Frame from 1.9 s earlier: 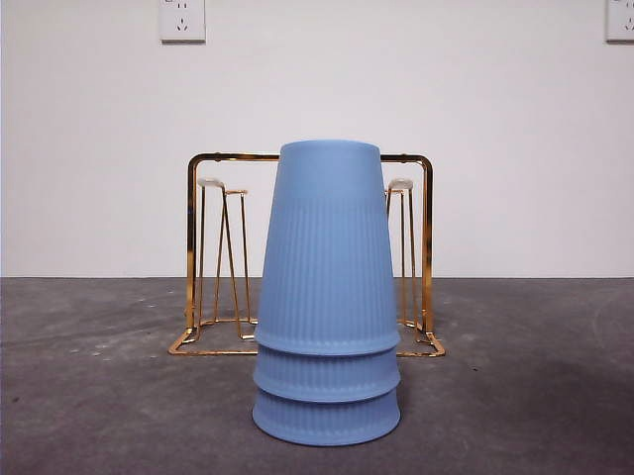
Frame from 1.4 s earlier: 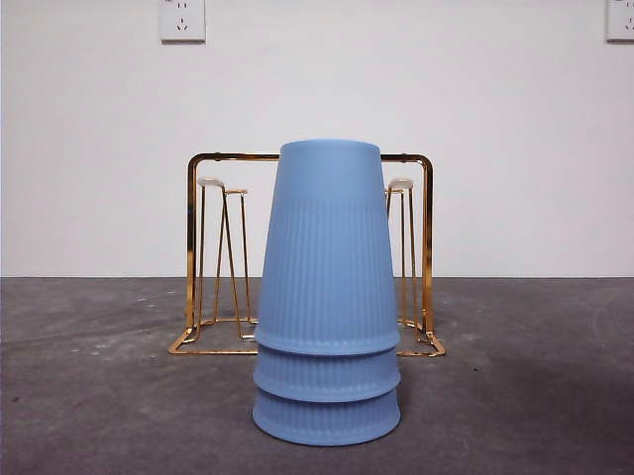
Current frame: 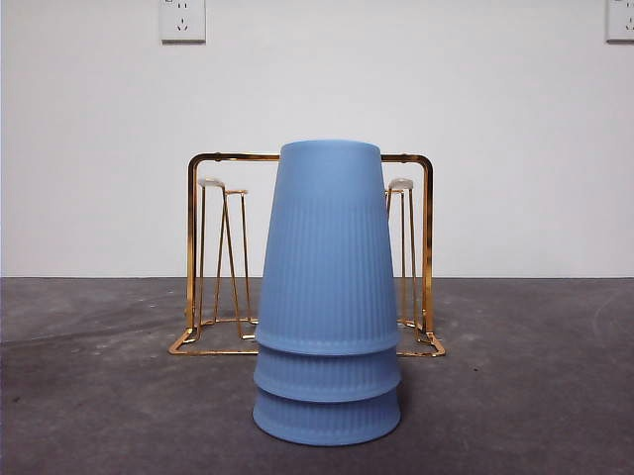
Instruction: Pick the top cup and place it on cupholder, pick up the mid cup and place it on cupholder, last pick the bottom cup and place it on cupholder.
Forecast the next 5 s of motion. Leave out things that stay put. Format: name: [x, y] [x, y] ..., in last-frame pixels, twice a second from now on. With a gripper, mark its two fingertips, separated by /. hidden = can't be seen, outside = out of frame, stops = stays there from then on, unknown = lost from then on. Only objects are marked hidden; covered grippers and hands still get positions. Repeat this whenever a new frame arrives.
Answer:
blue ribbed cup: [328, 250] [328, 250] [328, 250] [328, 250] [328, 250] [325, 216] [339, 96] [384, 58] [406, 117] [398, 199] [406, 235]
right gripper: outside outside outside [289, 72]/[366, 129] [275, 158]/[357, 176] [280, 139]/[360, 150] outside outside [370, 66]/[434, 73] [357, 152]/[418, 152] [368, 153]/[428, 157]

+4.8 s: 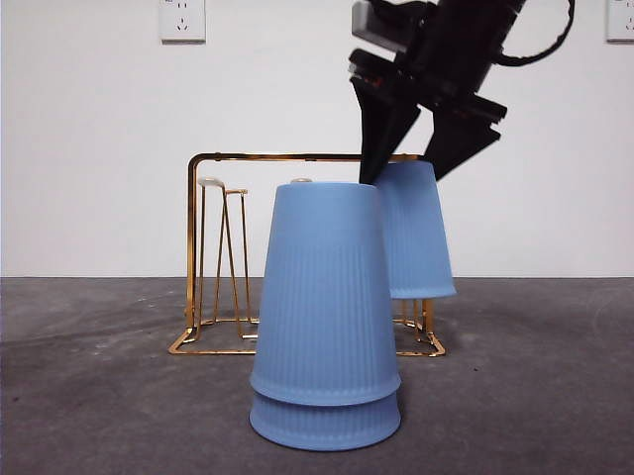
blue ribbed cup: [407, 232] [404, 239] stops
blue ribbed cup: [325, 298] [325, 298] [325, 298] [325, 298] [325, 298] [325, 298] [321, 294] [311, 219] [248, 60] [191, 86] [199, 175]
left gripper: outside outside outside [131, 62]/[192, 9] [262, 132]/[344, 73] [281, 219]/[374, 208] [283, 208]/[365, 209] [265, 143]/[351, 135] [190, 20]/[272, 19] [143, 29]/[215, 28] [162, 118]/[229, 118]
right gripper: [365, 184]/[424, 181] [372, 116]/[433, 128] [436, 0]/[491, 36] [550, 0]/[580, 58] [584, 0]/[609, 47] stops

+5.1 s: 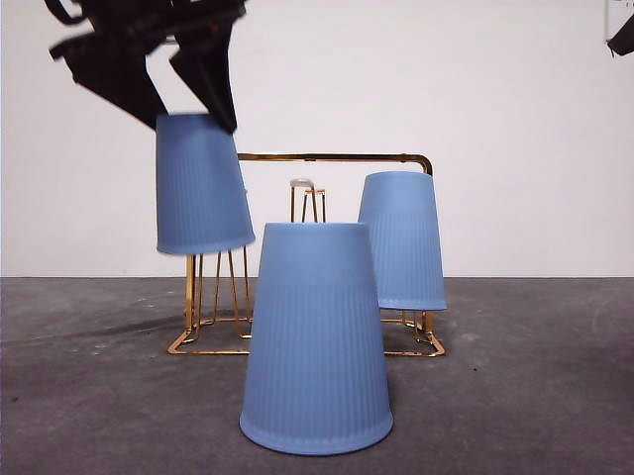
blue ribbed cup: [201, 186] [207, 243] stops
blue ribbed cup: [317, 341] [317, 341] [317, 341] [317, 341] [317, 341] [317, 341] [317, 341] [317, 340] [311, 271] [297, 99] [304, 183]
left gripper: [165, 130]/[232, 130] [176, 189]/[242, 191] [152, 133]/[219, 119] [56, 52]/[99, 20] outside outside outside outside outside outside outside
right gripper: [585, 0]/[610, 47] [585, 0]/[610, 47] [573, 0]/[600, 43] [521, 0]/[558, 51] [433, 20]/[488, 85] [332, 56]/[408, 127] [276, 163]/[363, 206] [262, 254]/[356, 263] [269, 200]/[350, 206] [263, 36]/[337, 58] [271, 134]/[338, 141]

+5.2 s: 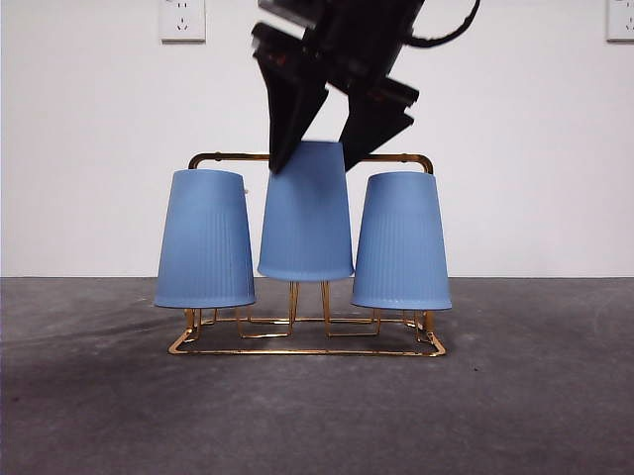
blue ribbed cup: [306, 214] [302, 242] stops
right gripper: [274, 170]/[339, 171] [266, 185]/[334, 189] [309, 43]/[376, 44] [385, 0]/[445, 12] [426, 0]/[479, 10] outside outside outside outside outside outside

